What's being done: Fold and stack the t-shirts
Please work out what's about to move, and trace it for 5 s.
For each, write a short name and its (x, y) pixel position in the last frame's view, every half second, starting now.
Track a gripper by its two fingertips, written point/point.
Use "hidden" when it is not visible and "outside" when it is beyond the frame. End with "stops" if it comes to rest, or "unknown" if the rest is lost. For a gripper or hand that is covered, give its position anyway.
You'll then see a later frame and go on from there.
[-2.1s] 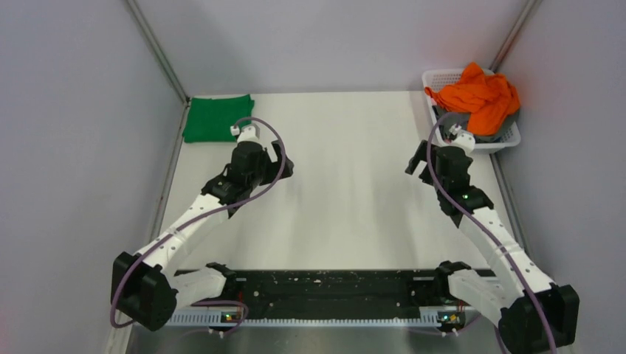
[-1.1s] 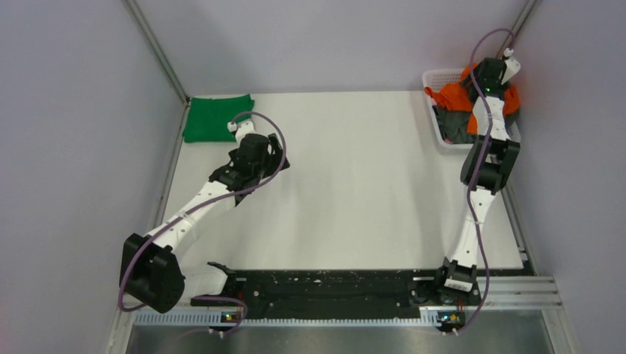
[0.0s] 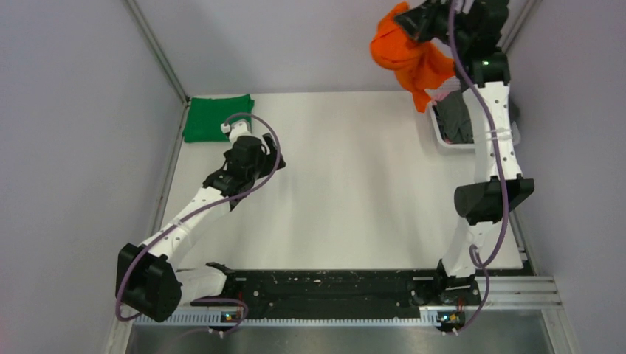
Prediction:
orange t-shirt: (411, 56) (350, 134) (338, 198) (338, 198) (342, 189) (344, 170) (328, 131) (321, 94) (323, 104) (327, 158) (326, 172)
robot's left gripper: (255, 166)/(280, 156) (238, 175)/(263, 162) (252, 198)/(276, 188) (286, 228)/(302, 224) (301, 218)/(301, 218) (273, 160)/(273, 160) (230, 74)/(230, 74) (232, 13)/(232, 13) (236, 81)/(236, 81) (246, 197)/(264, 184) (253, 215)/(276, 202)
robot's right gripper: (393, 18)/(393, 17) (347, 95)/(348, 95) (388, 161)/(410, 161) (333, 190)/(348, 182) (356, 170)/(356, 170) (421, 132)/(421, 132) (433, 53)/(433, 53) (402, 20)/(402, 20) (403, 95)/(403, 95) (406, 191)/(435, 198) (399, 187)/(426, 196)

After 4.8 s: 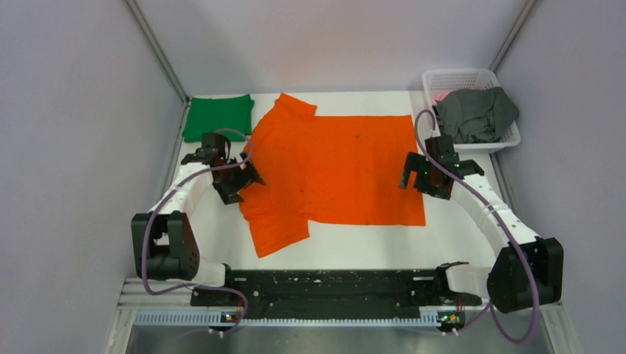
orange t-shirt: (326, 172) (326, 172) (326, 172) (327, 170) (329, 165) (328, 157) (328, 152) (328, 152) (328, 158) (326, 191) (325, 204)
robot's left gripper: (244, 200)/(265, 184) (253, 238)/(275, 226) (257, 259)/(267, 252) (268, 240)/(268, 240) (277, 211)/(277, 211) (271, 164)/(271, 164) (268, 146)/(268, 146) (260, 142)/(279, 128) (270, 167)/(289, 154) (262, 214)/(282, 199) (254, 183)/(275, 167)
robot's right gripper: (403, 186)/(431, 193) (406, 200)/(433, 212) (411, 210)/(433, 224) (413, 219)/(420, 223) (414, 212)/(414, 212) (410, 186)/(410, 186) (413, 172)/(413, 172) (405, 158)/(429, 170) (372, 172)/(396, 177) (373, 209)/(398, 215) (378, 182)/(404, 190)

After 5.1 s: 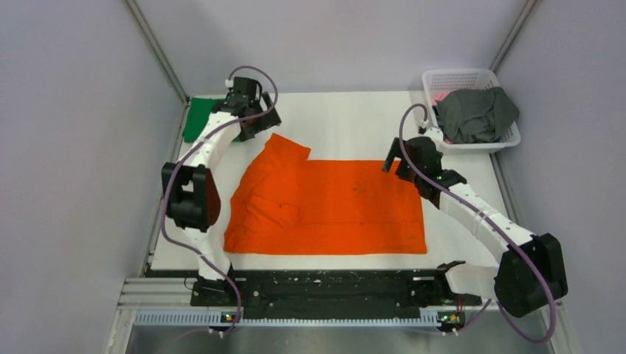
orange t-shirt: (325, 204) (325, 204) (325, 204) (325, 205) (325, 205) (325, 205) (325, 206) (325, 213) (326, 219) (328, 223) (328, 224)
robot's left gripper: (254, 136)/(277, 124) (261, 129)/(279, 124) (272, 134)/(279, 133) (274, 138)/(274, 138) (271, 145)/(271, 145) (269, 155)/(269, 155) (269, 154)/(269, 154) (262, 171)/(262, 171) (255, 196)/(255, 196) (257, 235)/(259, 234) (250, 226)/(277, 215)
robot's right gripper: (387, 161)/(414, 170) (396, 162)/(423, 170) (397, 165)/(424, 173) (399, 168)/(426, 176) (400, 153)/(417, 158) (405, 159)/(415, 163) (411, 164)/(411, 164) (415, 175)/(416, 175) (421, 180)/(422, 180) (423, 190)/(424, 190) (394, 191)/(421, 199)

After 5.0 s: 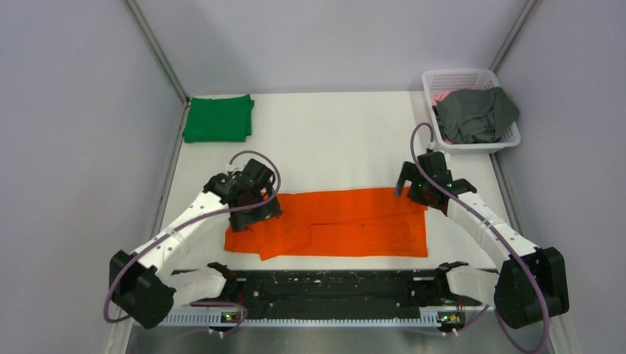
orange t-shirt: (328, 224) (324, 220) (331, 192) (337, 179) (337, 177) (337, 177) (336, 177) (335, 177) (331, 178) stops
robot's left gripper: (248, 228)/(276, 216) (261, 210)/(285, 200) (311, 129)/(330, 119) (338, 112)/(355, 103) (295, 129)/(318, 120) (275, 210)/(299, 202) (274, 215)/(298, 207) (287, 231)/(302, 227) (297, 240)/(303, 239) (296, 242)/(301, 242) (294, 245)/(298, 244)
robot's right gripper: (397, 191)/(424, 200) (367, 199)/(390, 202) (344, 239)/(364, 231) (340, 233)/(359, 221) (345, 244)/(356, 238) (353, 238)/(357, 237) (357, 240)/(357, 240) (345, 237)/(346, 237) (329, 241)/(329, 241) (312, 241)/(330, 239) (343, 248)/(363, 248)

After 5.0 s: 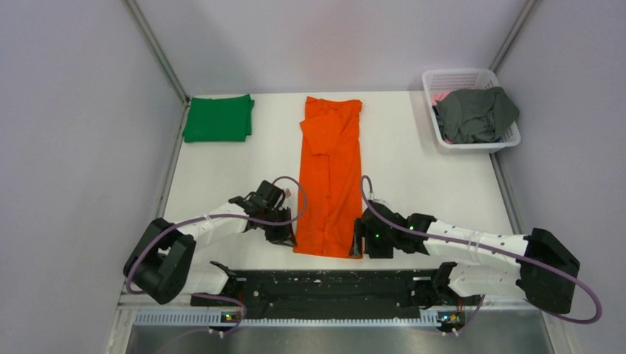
orange t-shirt: (330, 179) (330, 178) (330, 169) (330, 153) (330, 148) (329, 147) (329, 147) (329, 147) (324, 176) (322, 183) (321, 181)
robot's left gripper: (294, 245)/(296, 244) (296, 248)/(296, 248) (309, 223)/(309, 223) (307, 169)/(307, 169) (303, 144)/(303, 144) (287, 152)/(307, 142) (288, 189)/(301, 182) (301, 185)/(301, 185) (291, 207)/(291, 207) (285, 179)/(285, 179) (293, 150)/(293, 150)
robot's right gripper: (350, 253)/(369, 255) (356, 257)/(357, 257) (347, 224)/(347, 224) (347, 168)/(348, 168) (352, 152)/(352, 152) (341, 148)/(363, 151) (346, 192)/(362, 195) (354, 196)/(354, 196) (356, 221)/(356, 221) (356, 179)/(356, 179) (361, 156)/(361, 156)

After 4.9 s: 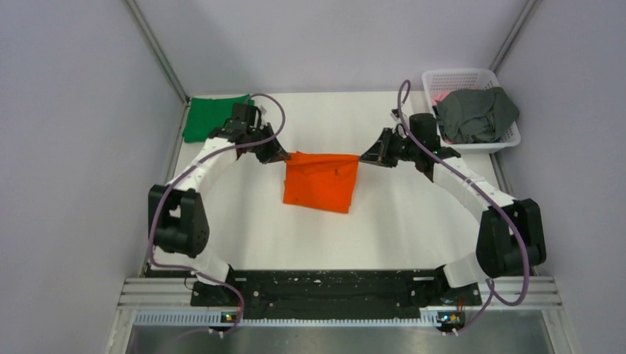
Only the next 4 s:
orange t-shirt: (321, 181) (322, 178) (322, 178) (319, 175) (280, 142) (240, 112) (228, 110) (223, 114) (223, 115)
robot's left gripper: (289, 157)/(289, 157) (290, 155)/(301, 147) (285, 169)/(305, 160) (304, 171)/(304, 171) (267, 134)/(267, 134) (232, 95)/(232, 95) (218, 89)/(218, 89) (195, 97)/(215, 97) (220, 104)/(245, 102)
robot's right gripper: (360, 158)/(360, 158) (357, 155)/(362, 158) (360, 144)/(378, 152) (366, 158)/(386, 165) (376, 159)/(399, 163) (385, 160)/(411, 163) (387, 160)/(413, 163) (391, 162)/(417, 165) (393, 160)/(420, 164)

